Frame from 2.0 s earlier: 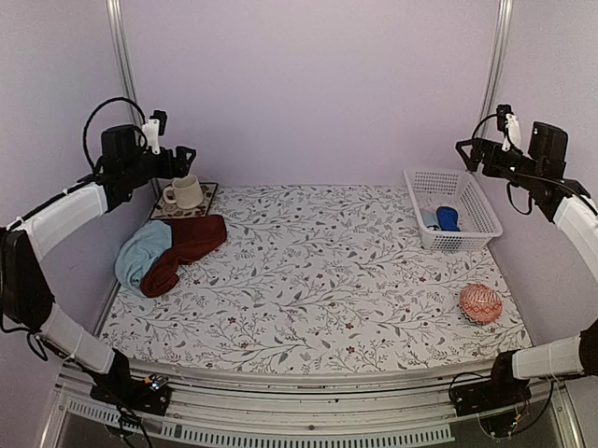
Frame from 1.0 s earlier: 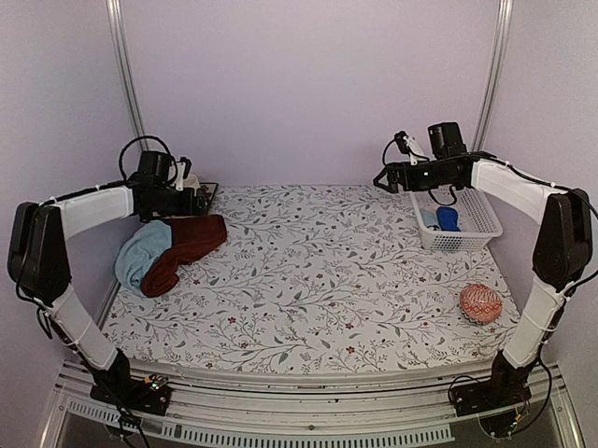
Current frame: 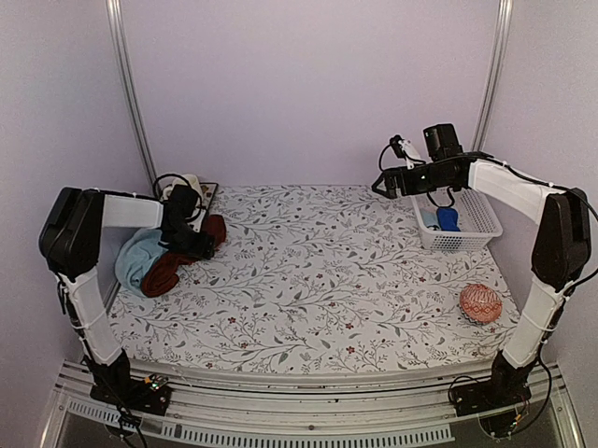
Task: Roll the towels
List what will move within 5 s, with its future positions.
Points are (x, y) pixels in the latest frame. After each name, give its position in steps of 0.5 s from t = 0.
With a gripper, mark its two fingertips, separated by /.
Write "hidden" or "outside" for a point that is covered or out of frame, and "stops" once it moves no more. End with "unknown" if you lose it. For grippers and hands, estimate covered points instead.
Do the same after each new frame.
dark red towel: (183, 250) (181, 252) (164, 257) (164, 254) (219, 236) (283, 251) (288, 259) stops
robot's left gripper: (189, 249)/(213, 255) (191, 253)/(193, 254) (156, 257)/(156, 257) (191, 226)/(192, 226) (248, 193)/(248, 193) (307, 194)/(307, 194) (314, 224)/(328, 227) (272, 205)/(291, 204) (234, 237)/(259, 234) (215, 245)/(241, 240) (207, 243)/(232, 237)
robot's right gripper: (372, 189)/(397, 185) (371, 190)/(396, 186) (370, 191)/(394, 186) (369, 192)/(393, 187) (371, 186)/(392, 177) (371, 195)/(388, 183) (372, 199)/(389, 185) (365, 219)/(381, 198) (333, 276)/(338, 245) (307, 298)/(308, 277) (309, 300)/(312, 286)

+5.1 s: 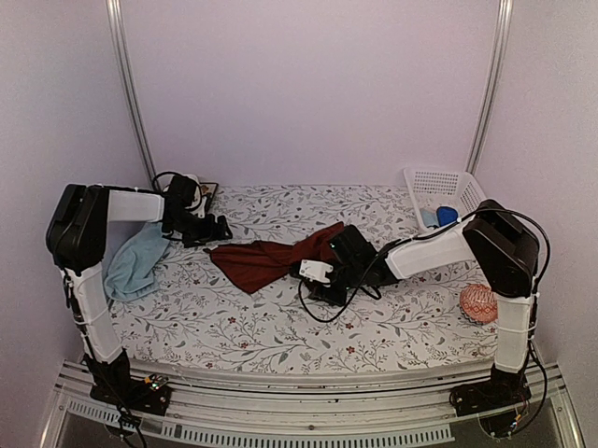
dark red towel: (288, 259) (288, 259) (292, 256) (306, 253) (320, 249) (325, 245) (320, 239) (313, 226) (316, 225) (316, 255) (318, 268)
robot's left gripper: (206, 242)/(231, 236) (206, 244)/(231, 238) (206, 245)/(231, 241) (210, 244)/(231, 243) (212, 247)/(232, 246) (212, 250)/(223, 250) (217, 246)/(218, 246) (206, 181)/(207, 181) (197, 190)/(197, 190) (195, 185)/(195, 185) (200, 239)/(222, 242)
robot's right gripper: (310, 298)/(312, 287) (316, 292)/(316, 291) (345, 238)/(346, 237) (372, 221)/(372, 221) (391, 200)/(391, 199) (402, 195)/(402, 194) (402, 195)/(403, 194) (410, 169)/(411, 168) (421, 175)/(421, 174) (419, 167)/(419, 167) (412, 212)/(412, 211)

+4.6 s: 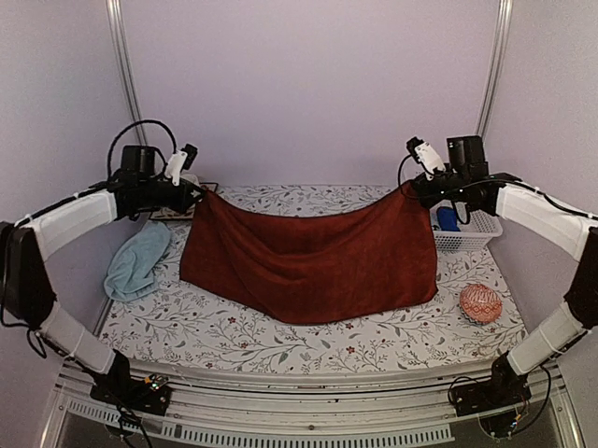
dark red towel: (316, 262) (318, 269) stops
robot's left gripper: (203, 194)/(203, 194) (197, 236)/(222, 239) (187, 250)/(214, 255) (183, 275)/(208, 281) (174, 282)/(193, 289) (178, 236)/(208, 240) (212, 232)/(227, 231) (216, 239)/(227, 237) (215, 237)/(225, 236) (219, 237)/(226, 237) (223, 237)/(223, 237)
robot's right gripper: (413, 183)/(414, 183) (412, 210)/(412, 210) (419, 210)/(419, 210) (424, 203)/(425, 203) (420, 206)/(421, 205) (416, 214)/(417, 213) (414, 212)/(415, 211) (412, 211)/(413, 211) (411, 212)/(412, 211) stops

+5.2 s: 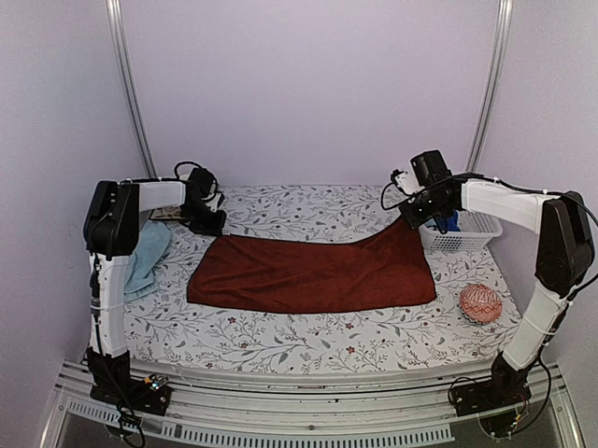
dark red towel: (320, 273) (317, 267) (315, 260) (314, 253) (312, 250) (312, 257) (312, 262) (312, 266) (311, 268) (310, 267) (310, 250)
robot's left gripper: (219, 234)/(219, 234) (210, 223)/(210, 223) (205, 221)/(205, 221) (205, 213)/(205, 213) (199, 212)/(199, 212) (199, 224)/(199, 224) (200, 223)/(200, 223) (198, 237)/(198, 237) (196, 248)/(196, 248) (197, 259)/(197, 259) (192, 240)/(192, 240)
robot's right gripper: (407, 216)/(408, 215) (408, 220)/(409, 220) (412, 209)/(413, 209) (414, 202)/(414, 201) (416, 208)/(417, 208) (419, 213)/(420, 213) (426, 225)/(427, 224) (428, 240)/(429, 240) (430, 256)/(431, 255) (432, 267)/(433, 267) (432, 245)/(433, 245)

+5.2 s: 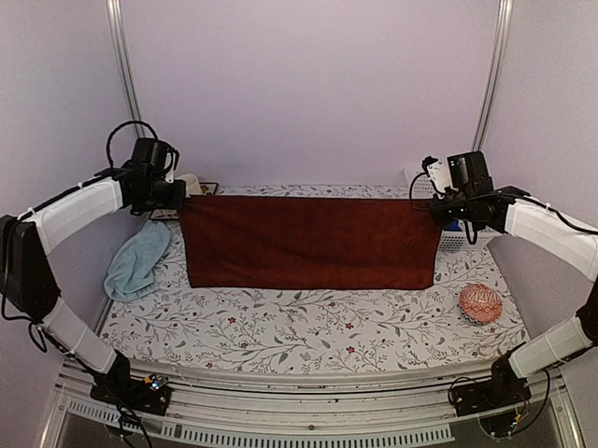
dark red towel: (309, 242) (298, 242) (292, 260) (293, 280) (298, 272) (296, 266) (296, 269) (296, 275) (295, 282) stops
robot's left gripper: (178, 198)/(178, 198) (140, 202)/(140, 202) (123, 187)/(123, 187) (174, 239)/(174, 239) (181, 231)/(181, 231) (184, 224)/(184, 224) (178, 225)/(178, 225) (178, 246)/(178, 246) (174, 250)/(174, 250) (174, 260)/(174, 260) (173, 264)/(173, 264)
robot's right gripper: (436, 204)/(437, 203) (431, 206)/(432, 205) (442, 190)/(443, 190) (423, 227)/(423, 226) (408, 222)/(409, 221) (403, 219)/(404, 218) (406, 229)/(407, 228) (411, 245)/(412, 244) (418, 258)/(418, 257) (421, 270)/(421, 269) (421, 267)/(422, 266)

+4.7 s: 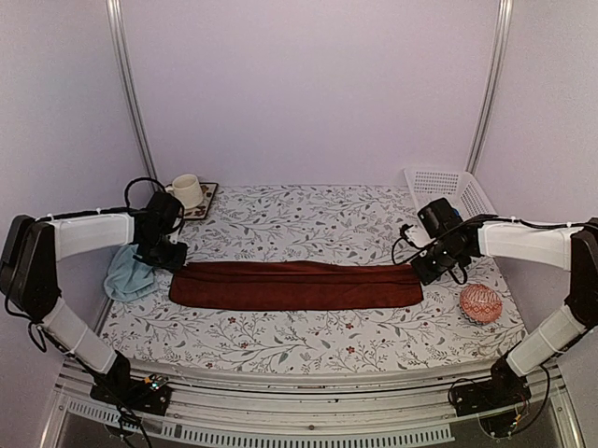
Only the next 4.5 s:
dark red towel: (295, 286) (295, 286) (295, 286) (294, 287) (294, 288) (294, 288) (296, 278) (306, 244) (304, 233) (304, 238)
robot's left gripper: (175, 265)/(175, 265) (175, 264)/(175, 264) (178, 270)/(178, 270) (181, 274)/(181, 274) (174, 277)/(174, 277) (171, 278)/(171, 278) (174, 239)/(174, 239) (194, 206)/(194, 206) (199, 193)/(199, 193) (192, 209)/(192, 209)
robot's right gripper: (420, 271)/(421, 271) (420, 266)/(421, 266) (422, 271)/(423, 271) (425, 274)/(426, 274) (426, 278)/(427, 277) (422, 283)/(423, 283) (416, 240)/(417, 239) (406, 198)/(407, 198) (402, 194)/(403, 194) (406, 205)/(407, 205)

